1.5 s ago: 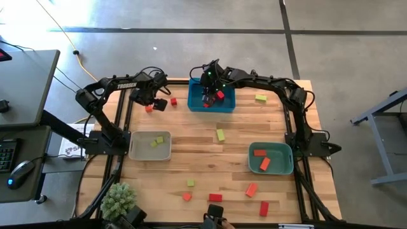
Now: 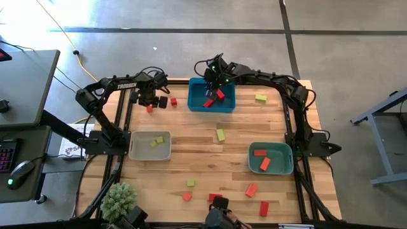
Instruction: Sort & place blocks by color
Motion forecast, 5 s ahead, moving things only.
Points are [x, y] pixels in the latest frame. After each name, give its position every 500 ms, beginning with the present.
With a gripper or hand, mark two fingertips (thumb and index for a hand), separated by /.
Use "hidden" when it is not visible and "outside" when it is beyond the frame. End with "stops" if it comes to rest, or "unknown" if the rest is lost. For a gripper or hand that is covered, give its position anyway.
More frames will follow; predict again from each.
small orange cube: [149, 109] [152, 109] [154, 109] [154, 109] [154, 109] [153, 109] [158, 111] [165, 111] [173, 108] [180, 105] hidden
operator's hand: [228, 217]/[231, 212] [226, 219]/[229, 215] [224, 220]/[228, 217] [224, 221]/[227, 218] [224, 221]/[227, 218] [224, 221]/[227, 218] [223, 222]/[226, 219] outside outside outside outside
robot's left gripper: [147, 106]/[151, 107] [150, 107]/[153, 108] [151, 106]/[153, 106] [150, 107]/[157, 108] [148, 109]/[156, 110] [151, 108]/[156, 109] [156, 110]/[160, 111] [164, 110]/[167, 111] [172, 108]/[173, 109] [178, 103]/[178, 103] [181, 96]/[181, 96]
robot's right gripper: [205, 88]/[206, 84] [205, 88]/[206, 84] [203, 91]/[205, 87] [203, 91]/[204, 87] [203, 91]/[204, 87] [203, 91]/[204, 87] [202, 92]/[204, 88] [196, 97]/[198, 93] [185, 106]/[186, 98] [179, 110]/[180, 100] [181, 103]/[183, 94]

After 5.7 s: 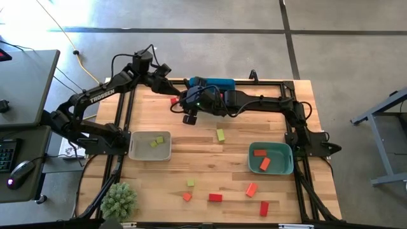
robot's left gripper: [182, 95]/[181, 95] [183, 95]/[182, 95] [185, 94]/[183, 95] [185, 93]/[183, 95] [185, 93]/[183, 95] [185, 93]/[183, 94] [186, 89]/[186, 90] [189, 88]/[190, 89] [194, 94]/[195, 96] [197, 101]/[199, 103] [197, 107]/[199, 109]
robot's right gripper: [181, 101]/[183, 92] [181, 99]/[183, 94] [185, 102]/[187, 97] [207, 119]/[210, 115] [221, 130]/[224, 126] [234, 141]/[237, 137] [256, 141]/[259, 138] [262, 154]/[266, 152] [262, 160]/[266, 157] [264, 164]/[267, 159] [263, 166]/[266, 161]

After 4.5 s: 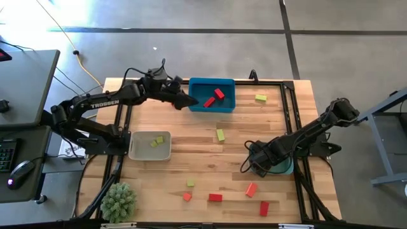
robot's left gripper: [197, 101]/[199, 103] [197, 107]/[199, 109] [197, 107]/[199, 110] [196, 101]/[197, 106] [194, 97]/[196, 102] [193, 99]/[194, 104] [193, 100]/[194, 104] [194, 105]/[195, 109] [195, 108]/[196, 113] stops
robot's right gripper: [264, 164]/[267, 159] [263, 166]/[266, 161] [261, 166]/[265, 162] [255, 168]/[263, 163] [247, 173]/[256, 174] [248, 187]/[257, 188] [254, 203]/[263, 202] [259, 211]/[267, 209] [260, 211]/[269, 209] stops

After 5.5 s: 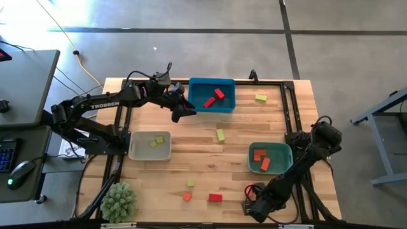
red rectangular block: hidden [239, 205] [218, 170] [209, 136] [209, 102] [218, 94] [225, 100] stops
robot's left gripper: [195, 108]/[196, 113] [194, 97]/[197, 104] [190, 93]/[193, 99] [187, 94]/[190, 101] [186, 96]/[190, 101] [186, 102]/[190, 105] [189, 117]/[192, 121] [190, 131]/[192, 137] [188, 144]/[190, 149] [179, 151]/[182, 159] [180, 160]/[182, 170]
robot's right gripper: [257, 213]/[261, 212] [236, 203]/[240, 203] [214, 171]/[218, 171] [203, 136]/[206, 135] [209, 108]/[211, 106] [219, 95]/[220, 92] [223, 96]/[225, 93] [223, 97]/[226, 91] [220, 91]/[223, 84] [222, 84]/[227, 78] [221, 92]/[226, 86]

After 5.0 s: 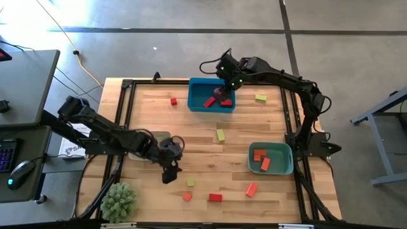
small green cube: [190, 183] [190, 183] [190, 183] [190, 183] [190, 183] [196, 167] [196, 139] [191, 118] hidden hidden hidden
robot's left gripper: [180, 160]/[182, 170] [187, 171]/[187, 181] [189, 177]/[189, 187] [191, 178]/[191, 188] [191, 181]/[191, 185] [197, 166]/[198, 170] [196, 137]/[198, 140] [188, 115]/[190, 118] [163, 124]/[166, 127] [146, 140]/[147, 144] [142, 141]/[142, 145]
robot's right gripper: [221, 92]/[226, 86] [219, 94]/[225, 88] [219, 94]/[225, 88] [220, 94]/[226, 88] [222, 95]/[227, 88] [232, 86]/[237, 79] [245, 73]/[250, 66] [252, 68]/[258, 63] [257, 65]/[263, 60] [258, 66]/[264, 62] [254, 76]/[259, 72]

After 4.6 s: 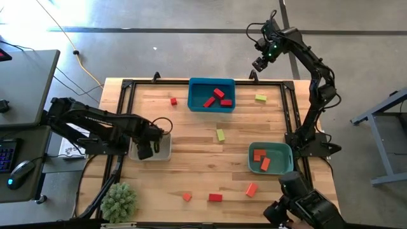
robot's right gripper: [258, 67]/[264, 62] [252, 79]/[257, 75] [243, 95]/[247, 89] [236, 105]/[241, 100] [231, 123]/[236, 117] [235, 147]/[237, 138] [247, 171]/[242, 162] [249, 192]/[243, 184] [251, 200]/[244, 192] [255, 193]/[248, 186] [258, 190]/[251, 183]

